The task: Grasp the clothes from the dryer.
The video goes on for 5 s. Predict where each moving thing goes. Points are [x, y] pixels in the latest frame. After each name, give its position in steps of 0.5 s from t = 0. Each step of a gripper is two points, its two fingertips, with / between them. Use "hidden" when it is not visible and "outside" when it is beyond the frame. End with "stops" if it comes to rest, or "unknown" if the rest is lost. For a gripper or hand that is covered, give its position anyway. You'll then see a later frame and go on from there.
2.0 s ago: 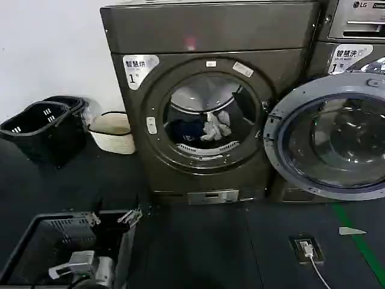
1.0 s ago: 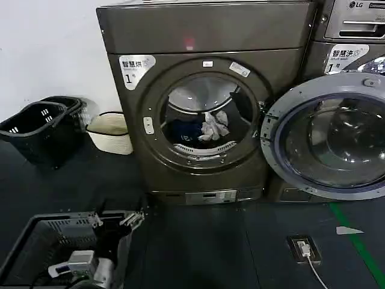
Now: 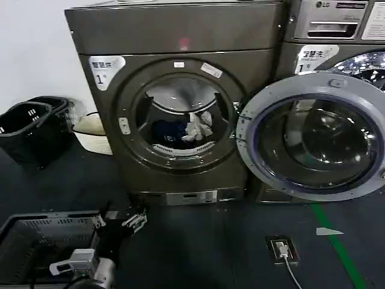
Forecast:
navy blue garment: [170, 132] [165, 131] [153, 132] [152, 134] [150, 136] [149, 140] [148, 145] [147, 152] [145, 158] [143, 164] [142, 170]
light grey cloth: [198, 126] [192, 127] [180, 128] [179, 129] [179, 130] [178, 135] [178, 140] [178, 145] [177, 151] [177, 157] [177, 164]

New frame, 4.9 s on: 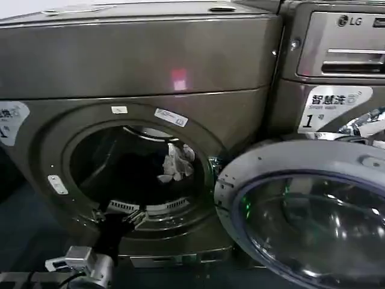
navy blue garment: [142, 169] [140, 176] [140, 179] [139, 182] stops
light grey cloth: [177, 162] [175, 170] [174, 173] [173, 177] [173, 179] stops
black two-finger gripper: [111, 194]/[145, 195] [111, 196]/[146, 197] [115, 188]/[148, 189] [119, 180]/[150, 181] [126, 168]/[155, 170] [135, 151]/[159, 153] [142, 146]/[164, 148] [138, 154]/[160, 156] [136, 164]/[157, 165] [137, 176]/[155, 173] [141, 184]/[151, 179]

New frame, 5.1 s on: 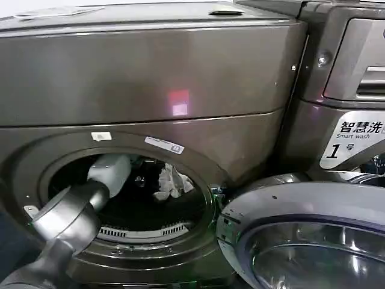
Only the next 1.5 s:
light grey cloth: [173, 180] [177, 179] [171, 177] [167, 175]
black two-finger gripper: [141, 185]/[150, 181] [146, 178]/[150, 176] [144, 171]/[148, 170] [141, 165]/[146, 165]

